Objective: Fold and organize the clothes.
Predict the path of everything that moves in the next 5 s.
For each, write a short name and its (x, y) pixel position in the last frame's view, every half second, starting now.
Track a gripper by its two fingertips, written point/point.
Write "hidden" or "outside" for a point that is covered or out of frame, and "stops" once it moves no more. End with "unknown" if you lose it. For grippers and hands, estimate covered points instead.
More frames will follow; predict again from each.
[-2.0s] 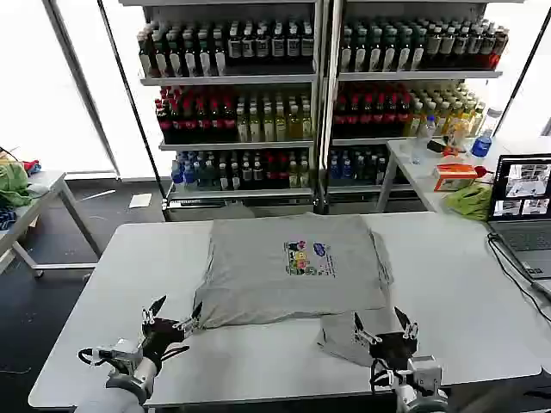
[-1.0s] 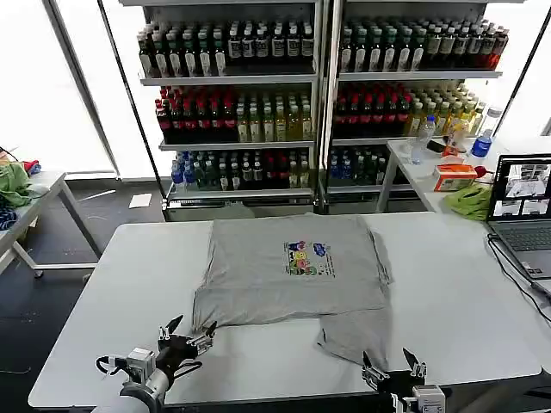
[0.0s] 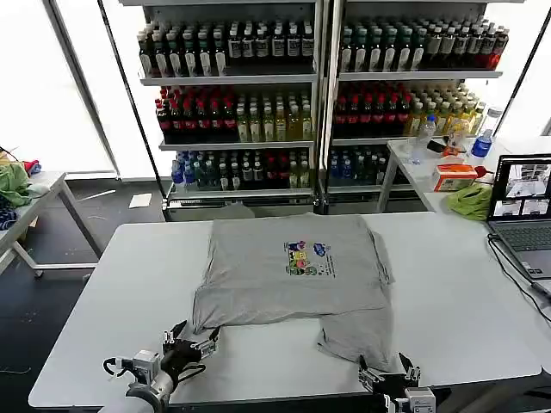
gray printed T-shirt: (298, 275) (298, 275) (298, 275) (298, 274) (297, 268) (295, 261) (295, 252) stops
robot's left gripper: (193, 320)/(216, 324) (205, 325)/(205, 325) (209, 326)/(209, 326) (207, 310)/(207, 310) (200, 291)/(200, 291) (202, 268)/(202, 268) (208, 252)/(208, 252) (204, 248)/(217, 249) (193, 251)/(218, 251) (189, 256)/(215, 257) (190, 258)/(216, 260)
robot's right gripper: (362, 358)/(395, 356) (375, 360)/(375, 360) (374, 357)/(374, 357) (374, 327)/(374, 327) (372, 287)/(372, 287) (370, 254)/(370, 254) (366, 233)/(366, 233) (349, 228)/(370, 227) (343, 221)/(369, 224) (358, 235)/(385, 239) (371, 265)/(399, 266)

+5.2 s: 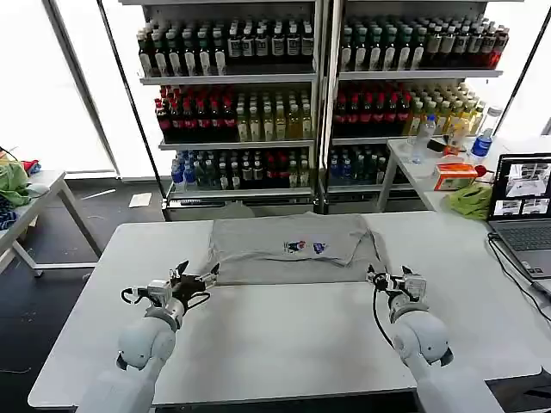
gray printed T-shirt: (295, 250) (295, 250) (295, 250) (295, 250) (295, 253) (293, 259) (297, 278) (299, 297) (301, 316) stops
robot's left gripper: (192, 260)/(218, 262) (193, 266)/(219, 268) (201, 273)/(212, 274) (207, 280)/(207, 280) (209, 283)/(209, 283) (199, 282)/(199, 282) (193, 302)/(193, 302) (193, 337)/(193, 337) (174, 358)/(207, 364) (171, 341)/(205, 347) (173, 299)/(206, 306)
robot's right gripper: (374, 269)/(402, 269) (375, 273)/(402, 273) (372, 277)/(397, 277) (380, 281)/(380, 281) (382, 285)/(382, 285) (382, 284)/(382, 284) (398, 306)/(398, 306) (408, 335)/(413, 335) (403, 359)/(440, 359) (407, 330)/(445, 332) (391, 273)/(425, 273)

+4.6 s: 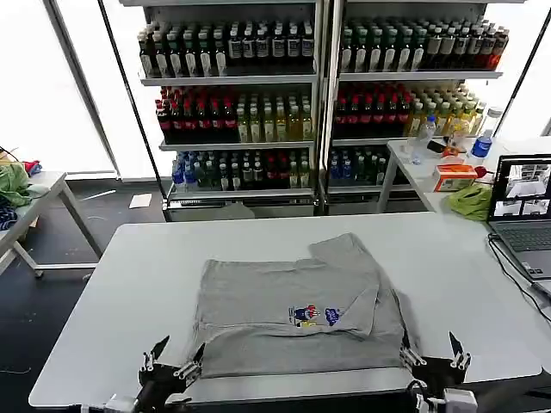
robot's left gripper: (171, 337)/(205, 343) (175, 292)/(207, 299) (193, 243)/(221, 250) (200, 231)/(225, 237) (201, 238)/(225, 243) (202, 249)/(225, 253) (202, 251)/(225, 255) (201, 257)/(224, 260) (212, 263)/(212, 263) (218, 265)/(218, 265) (220, 263)/(220, 263)
robot's right gripper: (406, 323)/(444, 325) (389, 264)/(422, 264) (358, 215)/(386, 214) (334, 210)/(359, 207) (347, 219)/(371, 216) (348, 229)/(372, 228) (346, 234)/(369, 232) (342, 239)/(365, 237) (350, 243)/(351, 243) (355, 243)/(355, 243) (353, 240)/(353, 240)

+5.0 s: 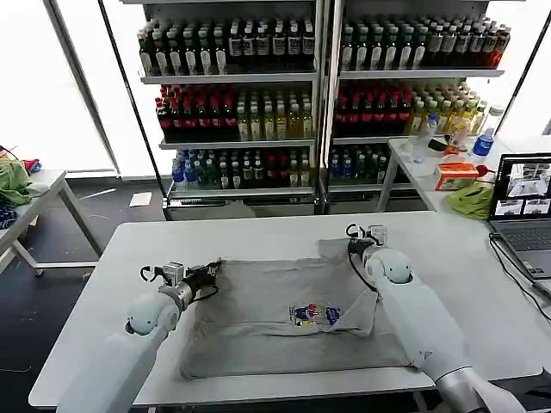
gray printed T-shirt: (301, 316) (301, 314) (299, 313) (299, 317) (301, 323) (303, 329) (303, 333) stops
robot's left gripper: (220, 263)/(220, 263) (214, 257)/(214, 257) (209, 254)/(209, 254) (210, 263)/(210, 263) (209, 277)/(209, 277) (204, 296)/(204, 296) (199, 299)/(199, 299) (187, 301)/(214, 310) (184, 298)/(212, 306) (180, 294)/(209, 298) (179, 302)/(208, 303)
robot's right gripper: (353, 239)/(353, 239) (352, 231)/(352, 231) (356, 228)/(356, 228) (361, 244)/(361, 244) (370, 266)/(370, 266) (370, 290)/(370, 290) (378, 292)/(378, 292) (362, 308)/(392, 306) (373, 307)/(404, 306) (385, 285)/(417, 285) (378, 275)/(409, 274)

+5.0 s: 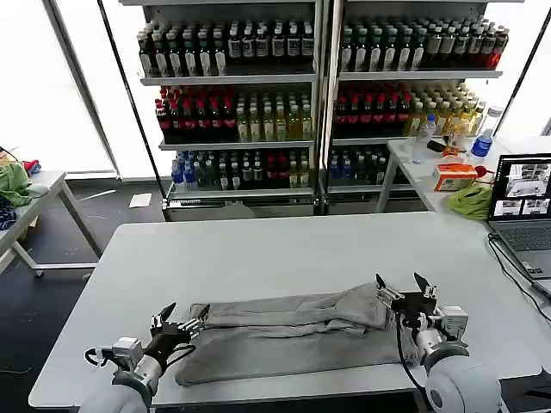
gray printed T-shirt: (303, 335) (303, 335) (303, 335) (303, 335) (296, 334) (249, 330) (150, 319) (107, 313) (134, 317) (149, 318) (157, 318)
robot's left gripper: (179, 302)/(208, 303) (181, 310)/(209, 310) (182, 316)/(210, 316) (200, 322)/(200, 322) (200, 323)/(200, 323) (160, 311)/(160, 311) (46, 279)/(46, 279) (2, 269)/(2, 269) (98, 285)/(98, 285) (164, 293)/(164, 293) (187, 285)/(187, 285)
robot's right gripper: (378, 275)/(409, 274) (377, 275)/(409, 273) (378, 272)/(411, 271) (381, 268)/(414, 267) (384, 264)/(416, 264) (385, 262)/(417, 262) (386, 259)/(419, 259) (389, 262)/(421, 263) (392, 268)/(425, 270) (391, 276)/(424, 278) (389, 281)/(422, 283)

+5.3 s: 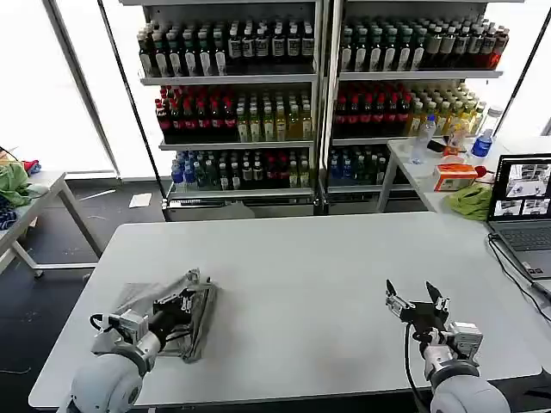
gray printed T-shirt: (161, 318) (161, 318) (162, 319) (162, 319) (162, 319) (162, 319) (162, 319) (163, 319) (152, 318) (113, 311) (82, 304)
robot's left gripper: (196, 285)/(196, 285) (193, 288)/(220, 296) (200, 283)/(228, 287) (126, 281)/(155, 281) (98, 295)/(127, 292) (97, 307)/(126, 302) (109, 310)/(136, 305) (130, 311)/(130, 311) (122, 311)/(122, 311) (70, 292)/(70, 292) (33, 273)/(33, 273)
robot's right gripper: (389, 282)/(422, 284) (387, 284)/(421, 286) (386, 283)/(419, 285) (378, 281)/(411, 282) (381, 282)/(414, 282) (380, 284)/(413, 285) (379, 285)/(412, 285) (378, 284)/(410, 284) (378, 281)/(410, 281) stops

